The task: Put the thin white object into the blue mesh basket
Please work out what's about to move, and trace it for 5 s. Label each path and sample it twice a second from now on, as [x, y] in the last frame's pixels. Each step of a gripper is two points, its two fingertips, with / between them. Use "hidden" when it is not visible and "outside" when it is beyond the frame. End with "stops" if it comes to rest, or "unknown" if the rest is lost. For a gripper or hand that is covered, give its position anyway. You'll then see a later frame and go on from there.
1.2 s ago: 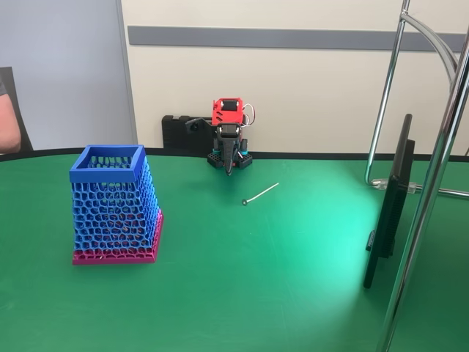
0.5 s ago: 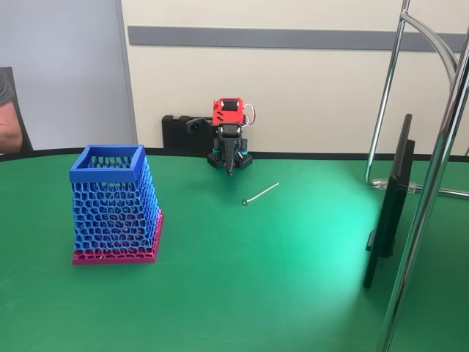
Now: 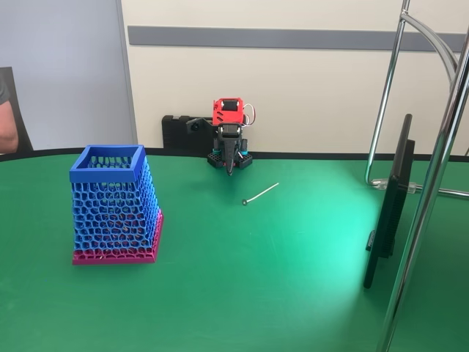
black robot gripper: [229, 175]/[230, 173] [229, 175]/[230, 173] [235, 175]/[237, 174] [238, 179]/[240, 179] [240, 184]/[243, 184] [243, 192]/[249, 193] [244, 195]/[252, 197] [244, 198]/[251, 200] [242, 200]/[249, 202] [239, 202]/[246, 203] [235, 197]/[239, 198]

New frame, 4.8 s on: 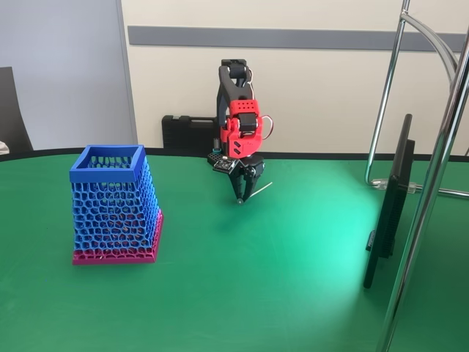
thin white wick with metal tab: [255, 193] [250, 188] [207, 153] [144, 110] [100, 110] [100, 144] [123, 168] [126, 186] [122, 229] stops
black robot gripper: [239, 202]/[243, 202] [230, 190]/[234, 191] [182, 138]/[186, 140] [122, 79]/[124, 82] [82, 77]/[85, 80] [82, 116]/[85, 119] [107, 144]/[111, 147] [138, 145]/[147, 147] [176, 137]/[179, 138] [214, 142]/[216, 142] [230, 156]/[232, 155]

